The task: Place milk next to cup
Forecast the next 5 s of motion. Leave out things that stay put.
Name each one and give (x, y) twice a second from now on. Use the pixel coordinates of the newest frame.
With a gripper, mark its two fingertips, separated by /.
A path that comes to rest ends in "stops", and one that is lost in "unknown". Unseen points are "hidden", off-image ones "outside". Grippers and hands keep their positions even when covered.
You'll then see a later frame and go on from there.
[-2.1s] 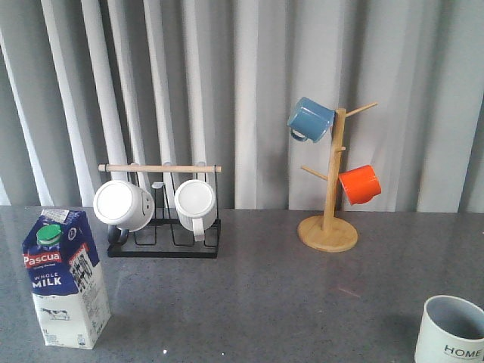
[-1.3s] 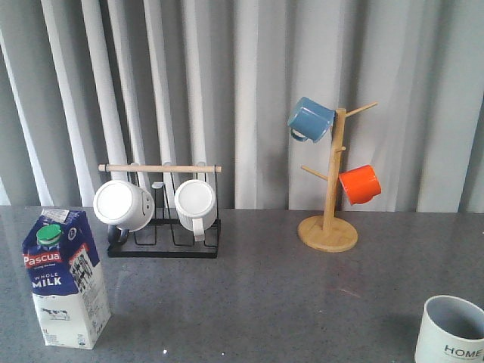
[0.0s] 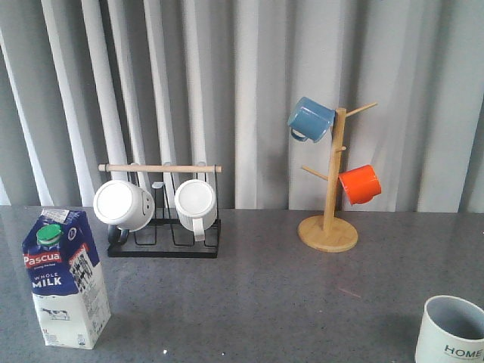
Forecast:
white HOME mug: (454, 336) (454, 336) (454, 336) (454, 336) (454, 336) (454, 336) (454, 336) (454, 336) (454, 335) (454, 333) (385, 292)
robot's right gripper: outside outside outside outside outside outside outside outside outside outside (424, 289)/(426, 289)

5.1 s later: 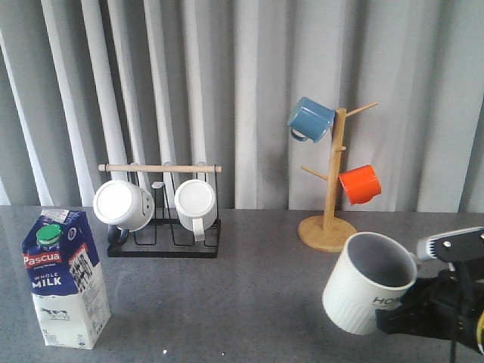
white HOME mug: (371, 283) (319, 314) (315, 320) stops
robot's left gripper: outside outside outside outside outside outside outside outside outside (13, 155)/(52, 159) (28, 204)/(66, 206)
robot's right gripper: (401, 286)/(403, 285) (349, 316)/(351, 316) (348, 322)/(352, 321) (344, 323)/(362, 319) (353, 317)/(375, 313) (405, 345)/(409, 343) outside outside stops

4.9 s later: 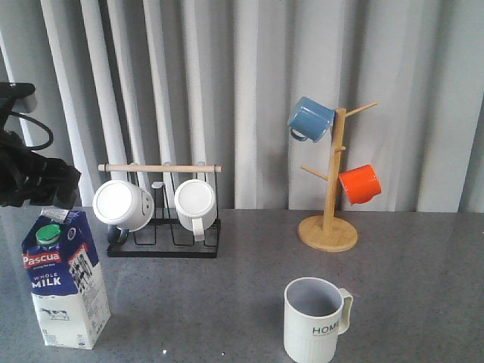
blue and white milk carton: (67, 279) (67, 279) (67, 279) (67, 279) (67, 279) (67, 279) (71, 273) (92, 242) (125, 220) (191, 235) (226, 274)
robot's left gripper: (30, 200)/(67, 202) (21, 217)/(59, 219) (22, 217)/(60, 220) (19, 218)/(62, 220) (21, 221)/(66, 224) (34, 239)/(75, 242) (42, 253)/(76, 255) (49, 252)/(73, 253) (93, 179)/(115, 177) (162, 210)/(182, 210) (200, 248)/(220, 248)

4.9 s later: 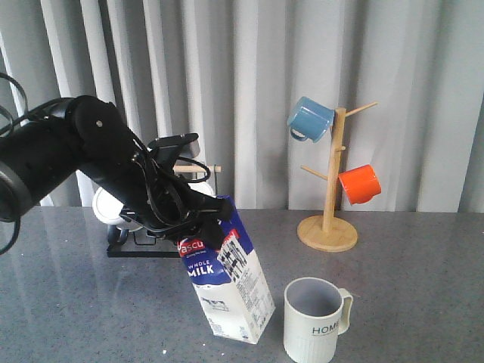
blue and white milk carton: (226, 271) (228, 282) (228, 289) (229, 291) (231, 291) stops
robot's left gripper: (199, 242)/(218, 242) (204, 253)/(223, 254) (202, 253)/(226, 254) (209, 253)/(235, 252) (203, 226)/(231, 225) (157, 146)/(177, 145) outside outside outside outside outside

